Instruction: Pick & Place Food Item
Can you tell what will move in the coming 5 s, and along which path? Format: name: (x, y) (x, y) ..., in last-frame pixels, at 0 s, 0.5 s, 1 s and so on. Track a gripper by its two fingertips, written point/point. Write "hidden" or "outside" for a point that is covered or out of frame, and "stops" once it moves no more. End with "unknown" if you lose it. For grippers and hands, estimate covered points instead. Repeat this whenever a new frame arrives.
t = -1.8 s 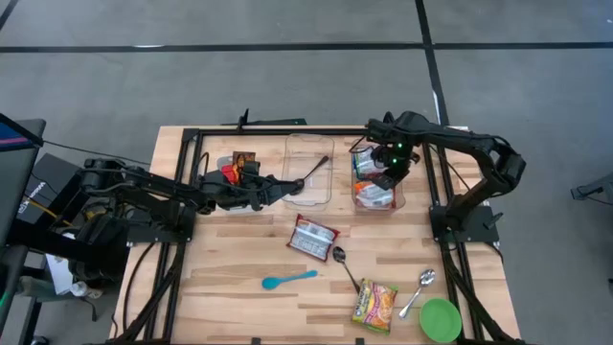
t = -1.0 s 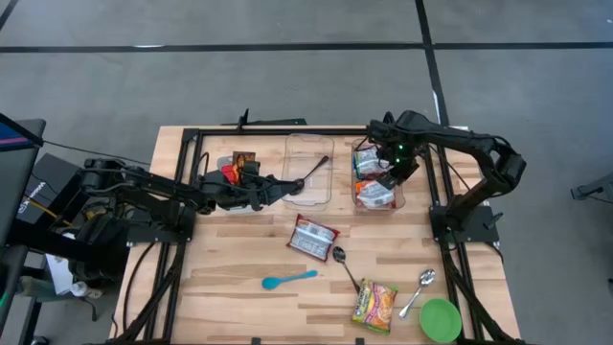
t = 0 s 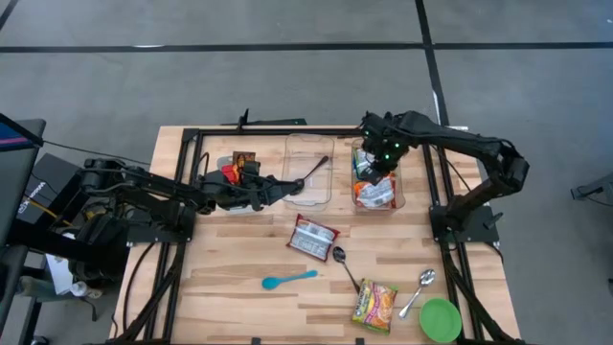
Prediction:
robot's right gripper: (376, 175)/(376, 175) (388, 181)/(388, 181) (381, 167)/(381, 167) (387, 161)/(387, 161) (389, 155)/(389, 155) (389, 154)/(389, 154) (388, 153)/(388, 153) (382, 162)/(382, 162) (375, 196)/(375, 196) (388, 238)/(388, 238) (397, 256)/(397, 256)

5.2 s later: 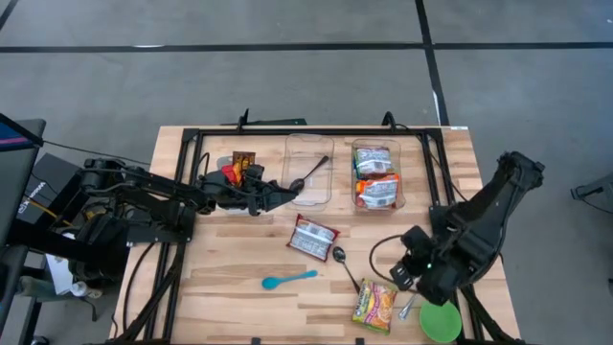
robot's right gripper: (399, 264)/(399, 264) (408, 295)/(408, 295) (402, 312)/(402, 312) (373, 319)/(373, 319) (362, 310)/(362, 310) (375, 284)/(375, 284) (380, 258)/(380, 258) (382, 237)/(382, 237) (377, 273)/(377, 273) (394, 277)/(394, 277) (397, 285)/(397, 285)

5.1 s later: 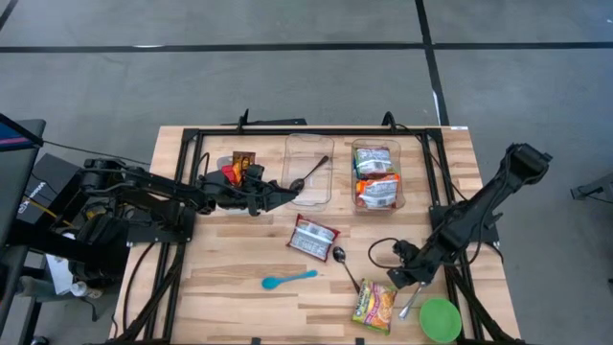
robot's right gripper: (397, 286)/(397, 286) (394, 288)/(394, 288) (397, 291)/(397, 291) (396, 293)/(401, 290) (393, 290)/(402, 290) (392, 290)/(401, 290) (385, 301)/(393, 300) (382, 298)/(388, 297) (380, 294)/(383, 293) (381, 294)/(381, 294) (378, 301)/(378, 301)

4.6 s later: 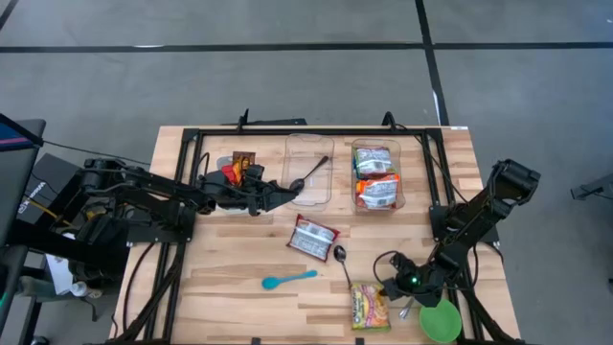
yellow-green noodle packet: (370, 307) (365, 311) (372, 296) (365, 259) (357, 194) (361, 147) (372, 137) (376, 140) (375, 141) (374, 149) (375, 153)
robot's right gripper: (381, 295)/(381, 295) (378, 301)/(378, 301) (376, 296)/(376, 296) (367, 258)/(367, 258) (352, 198)/(352, 198) (359, 143)/(359, 143) (372, 132)/(372, 132) (377, 132)/(377, 132) (375, 126)/(375, 126) (372, 146)/(372, 146) (385, 161)/(385, 161)

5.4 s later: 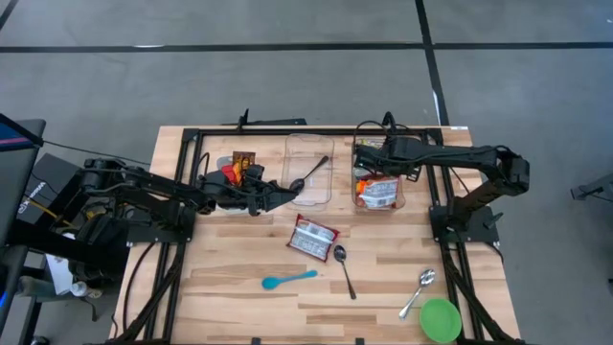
robot's right gripper: (384, 164)/(387, 165) (382, 161)/(392, 164) (389, 156)/(396, 158) (387, 159)/(387, 159) (387, 161)/(387, 161) (390, 155)/(390, 155) (379, 195)/(379, 195) (364, 234)/(364, 234) (358, 251)/(358, 251) (345, 254)/(345, 253) (336, 245)/(336, 245)

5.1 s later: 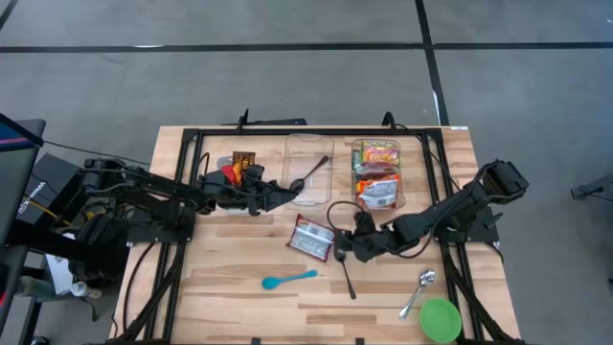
dark red noodle packet: (313, 238) (313, 238) (313, 238) (313, 238) (313, 238) (312, 238) (310, 238) (309, 239) (308, 239) (315, 236) (332, 230)
robot's right gripper: (336, 241)/(336, 241) (342, 234)/(342, 234) (337, 239)/(337, 239) (336, 240)/(336, 240) (333, 239)/(338, 241) (331, 238)/(336, 241) (326, 241)/(331, 243) (326, 239)/(329, 241) (327, 240)/(327, 240) (326, 235)/(326, 235) (334, 226)/(334, 226)

